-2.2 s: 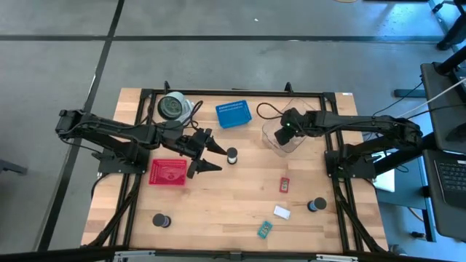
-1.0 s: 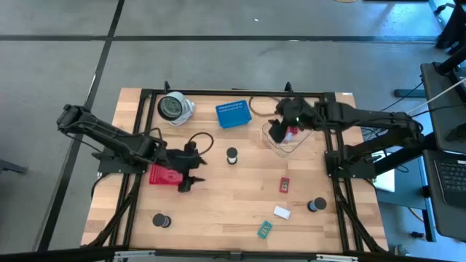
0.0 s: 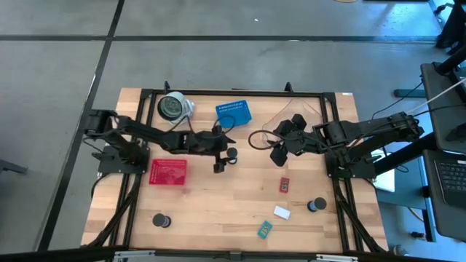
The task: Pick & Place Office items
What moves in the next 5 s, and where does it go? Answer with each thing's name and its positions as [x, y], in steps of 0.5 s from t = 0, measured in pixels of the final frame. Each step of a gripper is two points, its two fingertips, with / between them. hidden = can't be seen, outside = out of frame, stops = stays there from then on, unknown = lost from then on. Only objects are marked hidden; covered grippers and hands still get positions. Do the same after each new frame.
white bottle with black cap: [232, 156] [232, 156] [232, 156] [232, 139] [231, 122] [226, 112] stops
robot's left gripper: [236, 144]/[237, 159] [236, 144]/[238, 158] [234, 147]/[235, 159] [236, 146]/[237, 156] [226, 105]/[232, 113] [223, 105]/[229, 111] [222, 107]/[228, 113] [225, 103]/[232, 112] [230, 115]/[231, 128] [231, 133]/[230, 148] [231, 134]/[230, 149]
robot's right gripper: [268, 141]/[274, 132] [268, 142]/[274, 132] [268, 142]/[274, 132] [268, 142]/[274, 132] [268, 142]/[274, 132] [268, 142]/[274, 132] [268, 142]/[274, 132] [268, 144]/[274, 134] [281, 166]/[287, 159] [299, 194]/[310, 186] [315, 203]/[328, 193]

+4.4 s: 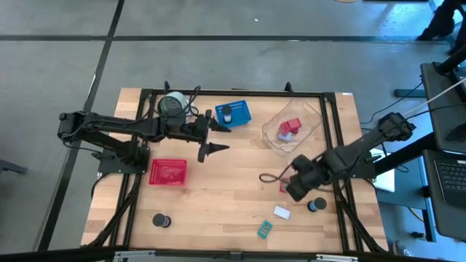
robot's left gripper: [231, 132]/[230, 147] [231, 133]/[230, 148] [231, 135]/[229, 150] [231, 135]/[229, 150] [231, 139]/[229, 154] [231, 142]/[228, 157] [231, 142]/[228, 157] [231, 142]/[228, 157] [229, 144]/[226, 159] stops
robot's right gripper: [298, 189]/[307, 182] [313, 201]/[325, 191] [313, 208]/[326, 197] [316, 210]/[329, 200] [313, 209]/[326, 201] [314, 211]/[324, 204] [313, 214]/[322, 207] [283, 194]/[292, 188] [265, 161]/[272, 155] [255, 149]/[260, 140] [253, 146]/[258, 138]

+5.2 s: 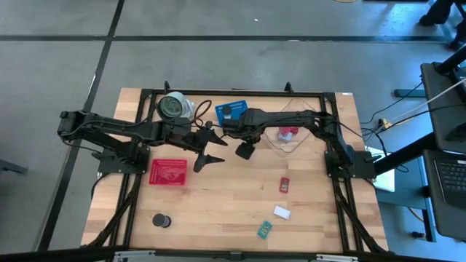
robot's left gripper: [228, 146]/[225, 160] [226, 145]/[223, 160] [233, 139]/[232, 154] [247, 132]/[249, 146] [250, 128]/[253, 141] [254, 129]/[258, 141] [255, 130]/[258, 142] [253, 131]/[256, 144] [253, 130]/[256, 143] [254, 132]/[256, 146] [250, 129]/[254, 143]
robot's right gripper: [251, 147]/[257, 137] [249, 145]/[255, 133] [267, 136]/[275, 123] [275, 136]/[284, 122] stops

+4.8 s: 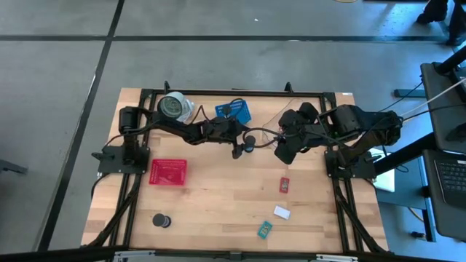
blue bottle with black cap: [249, 144] [249, 145] [249, 145] [250, 145] [250, 145] [250, 142] [248, 130] [237, 106] [237, 108] stops
robot's left gripper: [251, 131]/[254, 145] [250, 130]/[254, 145] [252, 131]/[255, 146] [251, 134]/[253, 149] [252, 134]/[254, 148] [252, 137]/[254, 145] [250, 118]/[254, 127] [236, 99]/[242, 105] [236, 101]/[242, 107] stops

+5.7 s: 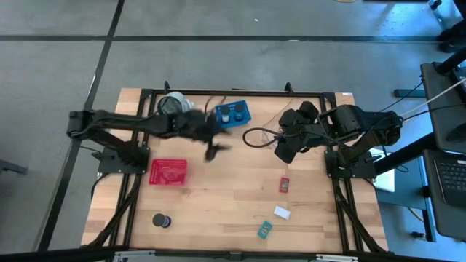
robot's left gripper: [232, 134]/[232, 147] [193, 188]/[191, 200] [158, 204]/[159, 217] [160, 197]/[166, 207] [159, 196]/[166, 206] [162, 194]/[169, 204] [167, 209]/[169, 222] [158, 209]/[158, 224] [161, 208]/[158, 228] [162, 210]/[157, 230] [164, 213]/[161, 228]
robot's right gripper: [275, 137]/[283, 122] [274, 128]/[285, 114] [274, 128]/[285, 115] [274, 124]/[287, 114] [278, 118]/[287, 112] [271, 149]/[277, 141] [267, 161]/[272, 153] stops

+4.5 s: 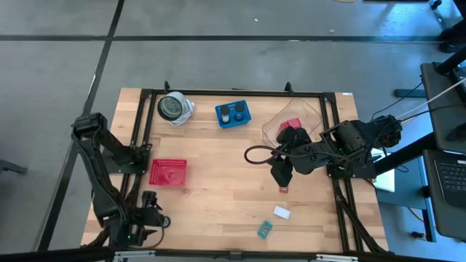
purple bottle with black cap: [162, 221] [162, 221] [165, 218] [195, 194] [218, 139] [230, 119] [233, 115] [234, 114] [233, 114] hidden hidden
robot's left gripper: [162, 210]/[157, 230] [164, 213]/[161, 228] [167, 214]/[166, 223] [193, 189]/[195, 198] [216, 135]/[220, 142] [227, 115]/[232, 121] [232, 112]/[237, 117] [230, 111]/[236, 116] [231, 110]/[236, 115] [230, 111]/[237, 114] [229, 114]/[236, 116]

